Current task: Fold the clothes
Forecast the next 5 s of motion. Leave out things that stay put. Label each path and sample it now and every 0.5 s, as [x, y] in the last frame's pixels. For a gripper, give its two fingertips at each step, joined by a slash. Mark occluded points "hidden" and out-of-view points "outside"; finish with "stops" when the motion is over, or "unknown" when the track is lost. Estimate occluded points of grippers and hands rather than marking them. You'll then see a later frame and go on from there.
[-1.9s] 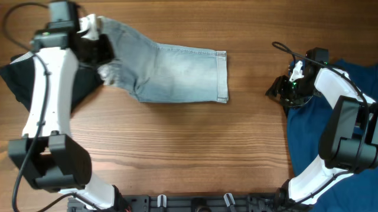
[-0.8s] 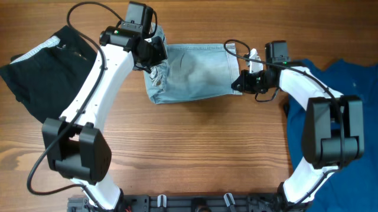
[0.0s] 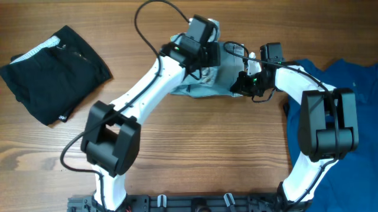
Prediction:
light blue denim shorts: [207, 68] [213, 68] [223, 81] [223, 81] [223, 81] [221, 81] [204, 81] [199, 86] [202, 88] [209, 92] [169, 85]
robot's left gripper: [215, 54]/[216, 54] [214, 60]/[229, 59] [169, 61]/[180, 59] [192, 85]/[196, 86] [175, 74]/[183, 73] [199, 102]/[199, 102] [149, 82]/[150, 81] [143, 89]/[157, 83] [169, 99]/[185, 88] [190, 99]/[195, 95] [152, 70]/[153, 69]
robot's right gripper: [232, 89]/[232, 89] [228, 88]/[233, 90] [259, 77]/[265, 80] [251, 98]/[252, 98] [247, 98]/[247, 98] [256, 77]/[259, 78] [254, 66]/[256, 67] [225, 97]/[225, 97] [225, 101]/[226, 101] [225, 102]/[227, 102] [233, 93]/[235, 93]

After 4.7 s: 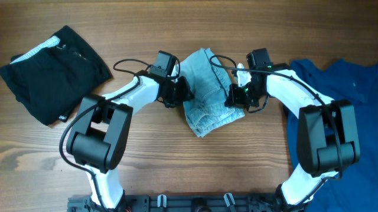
light blue denim shorts: [209, 93] [143, 80] [76, 68] [50, 63] [51, 63] [48, 64] stops
robot's left gripper: [191, 98]/[192, 97] [104, 38]/[105, 37] [40, 69]/[46, 60] [10, 75]/[12, 71] [49, 80]/[53, 74] [71, 92]/[104, 89] [63, 104]/[103, 102] stops
robot's right gripper: [226, 105]/[227, 105] [235, 82]/[237, 82] [236, 85]/[238, 86] [236, 88]/[238, 88] [237, 84]/[239, 85] [260, 79]/[297, 73] [264, 96]/[301, 88] [266, 86]/[310, 69] [258, 113]/[294, 103] [254, 115]/[287, 106] [254, 115]/[287, 106]

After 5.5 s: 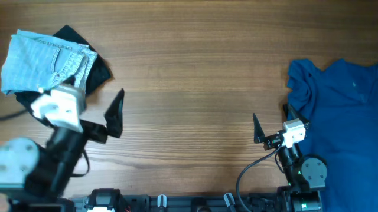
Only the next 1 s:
robot's left gripper: [78, 79]/[122, 91] [101, 103]/[137, 114] [111, 110]/[142, 118]

